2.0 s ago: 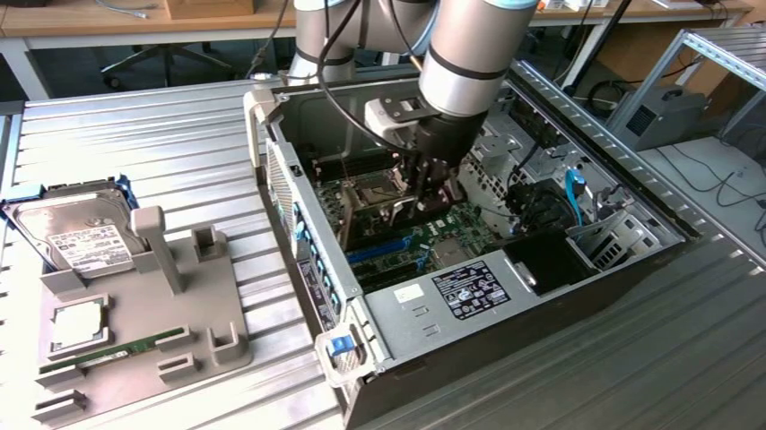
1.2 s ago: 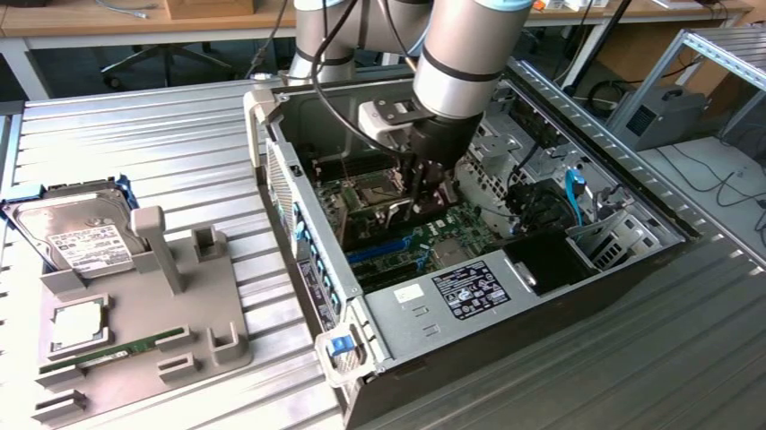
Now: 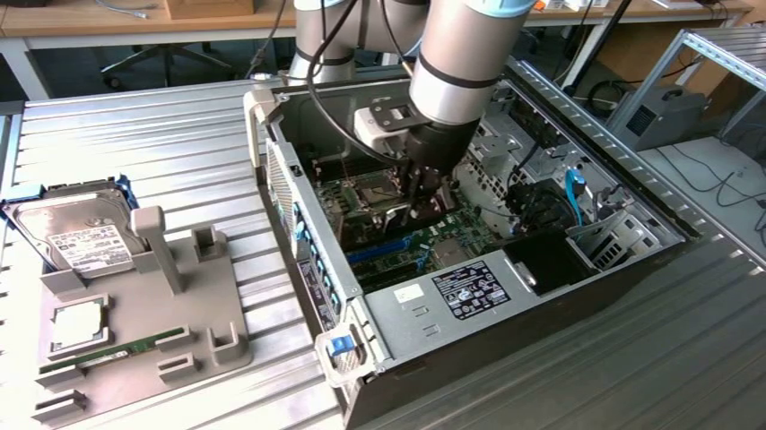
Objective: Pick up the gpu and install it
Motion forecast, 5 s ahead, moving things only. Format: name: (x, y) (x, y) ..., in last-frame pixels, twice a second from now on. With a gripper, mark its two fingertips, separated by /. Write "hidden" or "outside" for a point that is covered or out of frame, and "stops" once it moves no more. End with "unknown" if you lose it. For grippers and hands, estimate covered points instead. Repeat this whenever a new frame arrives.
robot gripper: (408, 219)/(406, 213) (406, 221)/(403, 215) (403, 224)/(401, 218) (401, 227)/(398, 221) (398, 229)/(396, 223) stops

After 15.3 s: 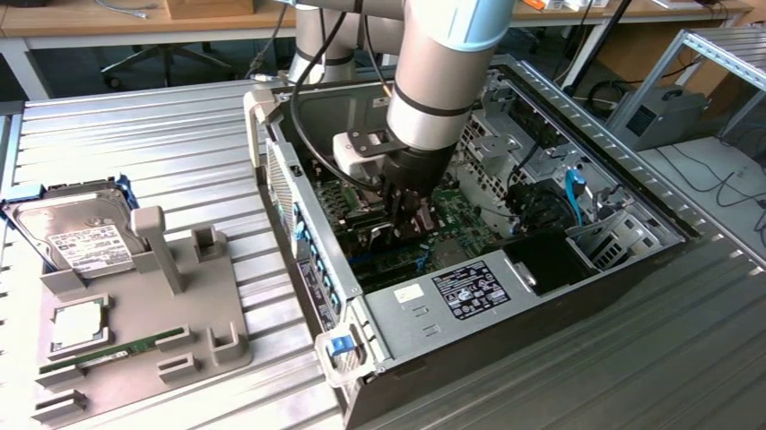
robot gripper: (394, 239)/(391, 233) (393, 239)/(391, 233) (392, 239)/(390, 233) (392, 239)/(389, 233) (391, 240)/(389, 234) (391, 240)/(388, 234) (390, 240)/(388, 234) (394, 244)/(385, 229) (397, 247)/(383, 222) (400, 246)/(382, 215) (403, 240)/(383, 207)

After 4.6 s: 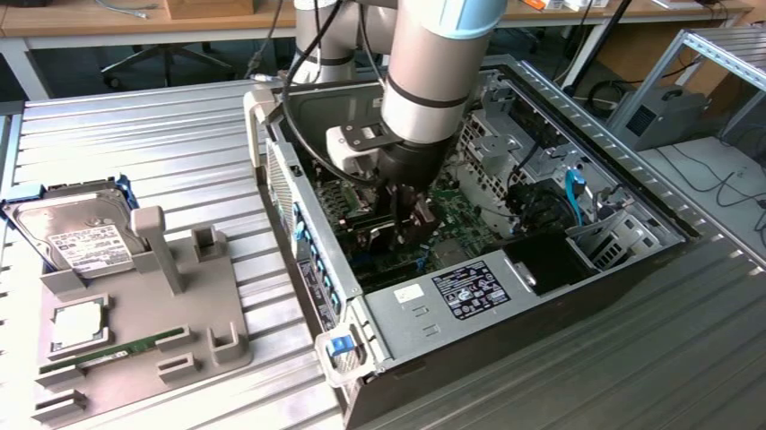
robot gripper: (401, 246)/(382, 214) (404, 238)/(384, 206) (407, 231)/(386, 198) (410, 223)/(388, 190) (412, 215)/(390, 182) (414, 210)/(391, 177) (414, 210)/(391, 177) (411, 207)/(393, 181) (408, 204)/(394, 186) (405, 201)/(396, 188) (403, 199)/(397, 190)

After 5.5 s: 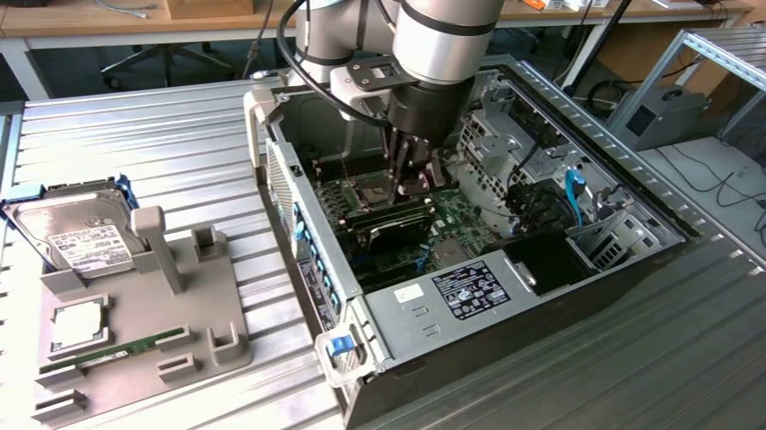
robot gripper: (401, 196)/(399, 192) (399, 193)/(396, 189) (393, 199)/(390, 196) (387, 213)/(384, 209) (386, 216)/(384, 212) (386, 219)/(384, 215) (386, 222)/(383, 218) stops

